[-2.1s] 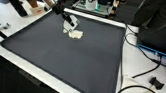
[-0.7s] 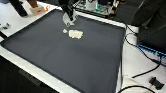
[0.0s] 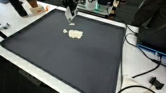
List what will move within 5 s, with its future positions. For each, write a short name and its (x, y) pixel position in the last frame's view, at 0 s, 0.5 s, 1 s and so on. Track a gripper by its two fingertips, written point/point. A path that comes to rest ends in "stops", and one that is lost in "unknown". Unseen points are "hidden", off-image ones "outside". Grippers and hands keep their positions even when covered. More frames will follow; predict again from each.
white dough scraper with markers: (71, 13) (73, 11) (79, 8) (81, 8) (83, 8) (84, 13) (83, 22) (83, 29) (82, 31) (82, 31) (80, 30)
gripper: (72, 15)/(73, 16) (74, 13)/(75, 13) (78, 11)/(78, 11) (81, 10)/(81, 10) (81, 10)/(81, 10) (82, 16)/(83, 16) (82, 25)/(82, 24) (81, 30)/(81, 30) (81, 33)/(81, 32) (80, 32)/(81, 32) (79, 32)/(80, 32)

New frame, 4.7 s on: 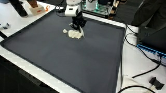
white dough scraper with markers: (82, 31) (80, 29) (78, 27) (77, 27) (79, 29) (81, 31) (82, 33) (81, 32) (80, 31) (77, 26) (73, 16)
large white dough lump: (75, 34) (74, 33) stops
gripper: (80, 32)/(80, 32) (79, 31)/(79, 31) (76, 28)/(76, 28) (76, 29)/(76, 28) (77, 30)/(77, 30) (79, 33)/(79, 32) (81, 34)/(81, 34) (80, 34)/(81, 33) (80, 32)/(81, 32) (79, 28)/(79, 28) (75, 19)/(76, 19)

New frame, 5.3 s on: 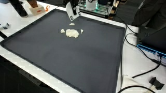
white dough scraper with markers: (73, 12) (72, 10) (73, 9) (74, 10) (77, 14) (75, 16) (72, 18) (70, 20) (68, 21) (65, 21) (63, 21)
gripper: (75, 15)/(75, 15) (75, 13)/(75, 13) (75, 12)/(75, 12) (76, 13)/(77, 13) (80, 16)/(80, 16) (78, 19)/(78, 19) (75, 21)/(75, 21) (72, 22)/(73, 22) (70, 23)/(70, 23) (68, 24)/(68, 24) (65, 25)/(65, 24)

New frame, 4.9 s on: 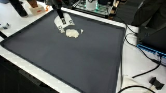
white dough scraper with markers: (63, 21) (63, 21) (63, 19) (65, 17) (66, 15) (66, 12) (68, 11) (66, 10) (67, 10) (68, 13) (69, 16)
gripper: (66, 25)/(66, 24) (66, 24)/(66, 24) (64, 22)/(64, 22) (66, 21)/(66, 21) (67, 20)/(67, 20) (67, 16)/(67, 16) (69, 15)/(69, 15) (67, 14)/(67, 14) (66, 12)/(66, 12) (67, 14)/(67, 15) (68, 17)/(68, 18)

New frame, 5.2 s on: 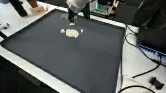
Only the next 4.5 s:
white dough scraper with markers: (69, 17) (70, 19) (69, 20) (69, 21) (69, 21) (70, 22) (70, 23) (71, 22) (74, 20) (77, 17)
gripper: (68, 18)/(68, 18) (69, 20)/(69, 21) (69, 21)/(69, 22) (69, 21)/(69, 22) (70, 21)/(70, 22) (71, 22)/(71, 22) (71, 23)/(71, 24) (72, 23)/(72, 23) (75, 21)/(76, 21) (79, 18)/(79, 18)

